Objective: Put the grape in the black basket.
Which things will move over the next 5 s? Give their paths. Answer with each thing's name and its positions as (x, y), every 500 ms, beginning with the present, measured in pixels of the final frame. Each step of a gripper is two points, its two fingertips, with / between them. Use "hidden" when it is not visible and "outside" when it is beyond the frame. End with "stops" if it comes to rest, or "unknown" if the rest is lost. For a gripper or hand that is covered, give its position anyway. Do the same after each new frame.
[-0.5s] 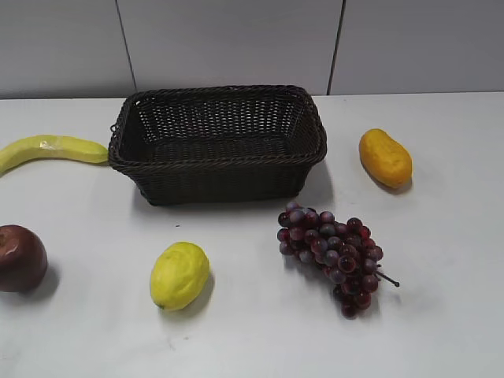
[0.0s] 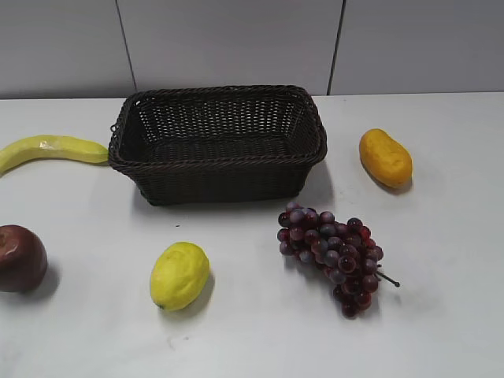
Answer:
bunch of dark red grapes: (334, 255) (334, 255) (334, 255) (334, 255) (334, 255) (348, 256) (358, 236) (366, 128) (310, 42) (263, 85) (247, 135)
robot's right gripper: outside outside outside (399, 212)/(450, 191) (325, 240)/(368, 218) (311, 273)/(348, 252) (325, 258)/(345, 247) (327, 149)/(349, 139) (268, 22)/(292, 15) (227, 92)/(245, 85) (213, 105)/(249, 92)

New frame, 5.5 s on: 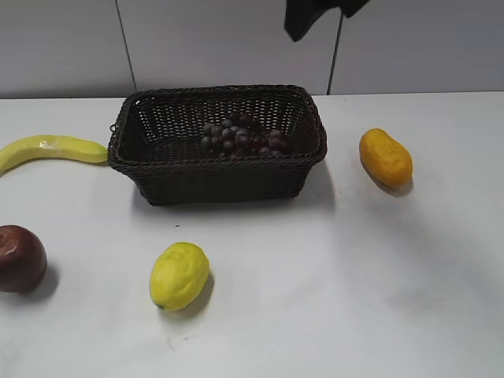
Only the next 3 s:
robot's right gripper: (285, 32)/(333, 15) outside (470, 215)/outside outside outside stops

